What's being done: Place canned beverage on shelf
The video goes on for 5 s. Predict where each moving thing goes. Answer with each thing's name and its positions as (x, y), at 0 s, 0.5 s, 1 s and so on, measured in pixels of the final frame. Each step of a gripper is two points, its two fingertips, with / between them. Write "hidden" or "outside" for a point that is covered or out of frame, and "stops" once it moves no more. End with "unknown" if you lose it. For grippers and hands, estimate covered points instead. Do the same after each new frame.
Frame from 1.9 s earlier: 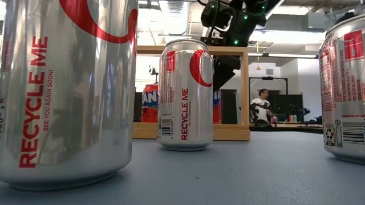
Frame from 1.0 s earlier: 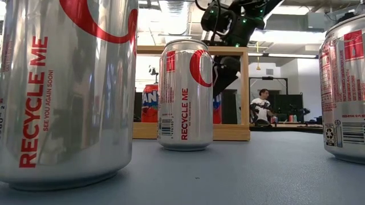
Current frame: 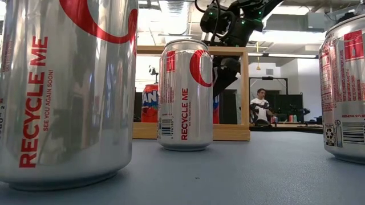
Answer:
robot's right gripper: (210, 99)/(206, 95) (211, 100)/(207, 96) (212, 101)/(207, 97) (214, 102)/(207, 97) (214, 102)/(208, 97) (216, 103)/(209, 98) (224, 107)/(215, 100) (235, 103)/(226, 97) (223, 62)/(221, 62) (201, 82)/(201, 82) (202, 95)/(202, 95)

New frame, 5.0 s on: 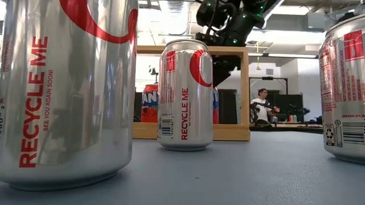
robot's right gripper: (202, 95)/(202, 95) (203, 96)/(203, 96) (208, 98)/(208, 98) (212, 100)/(212, 100) (214, 99)/(214, 99) (230, 87)/(226, 88) (209, 79)/(207, 79) (201, 81)/(200, 82) (203, 88)/(201, 88) (205, 83)/(202, 81) (207, 88)/(205, 88)

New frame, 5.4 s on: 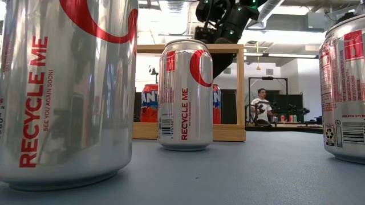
robot's right gripper: (205, 86)/(203, 86) (207, 89)/(205, 89) (208, 98)/(206, 97) (208, 99)/(207, 97) (208, 99)/(207, 97) (206, 94)/(205, 93) (206, 94)/(206, 94) (206, 95)/(206, 95) stops

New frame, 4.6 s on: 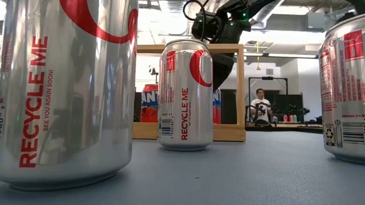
silver Diet Coke can: (186, 95) (186, 95) (186, 95) (186, 95) (186, 95) (186, 95) (186, 95) (186, 95) (186, 95) (181, 82) hidden
robot's left gripper: outside outside outside outside outside (186, 0)/outside (206, 26)/(235, 11) (192, 48)/(221, 42) (190, 71)/(217, 71) (194, 64)/(213, 64) outside
robot's right gripper: (206, 97)/(206, 97) (207, 97)/(208, 97) (210, 87)/(209, 88) (243, 48)/(239, 55) outside/(293, 14) (313, 36)/(307, 48) (324, 44)/(312, 54) (324, 40)/(310, 51) (322, 40)/(310, 50) (322, 41)/(309, 50) (318, 40)/(306, 49)

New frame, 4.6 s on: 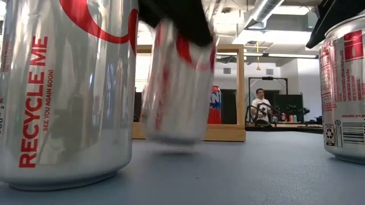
robot's left gripper: (200, 51)/(215, 47) outside outside outside outside (44, 16)/outside (59, 52)/outside (81, 60)/(5, 57) (91, 23)/(16, 0) (102, 41)/(88, 12) (79, 48)/(60, 37)
robot's right gripper: (321, 41)/(309, 50) (318, 40)/(306, 49) (314, 38)/(304, 48) (299, 21)/(294, 39) (282, 25)/(282, 44) (267, 47)/(271, 58) (266, 47)/(270, 58) (266, 47)/(270, 58) (268, 48)/(270, 57) (272, 52)/(272, 59) (282, 51)/(277, 58)

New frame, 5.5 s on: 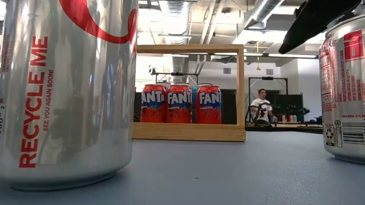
robot's left gripper: (75, 51)/(66, 43) (60, 65)/(55, 60) (54, 71)/(24, 68) (59, 63)/outside outside (59, 33)/outside (54, 56)/outside (55, 56)/outside (67, 61)/outside (73, 59)/outside (115, 33)/(76, 22)
robot's right gripper: (288, 49)/(281, 56) (289, 49)/(282, 57) (289, 49)/(282, 57) (295, 46)/(285, 55) (290, 41)/(283, 53) (279, 20)/(273, 42) (260, 28)/(261, 46) (262, 29)/(261, 46) stops

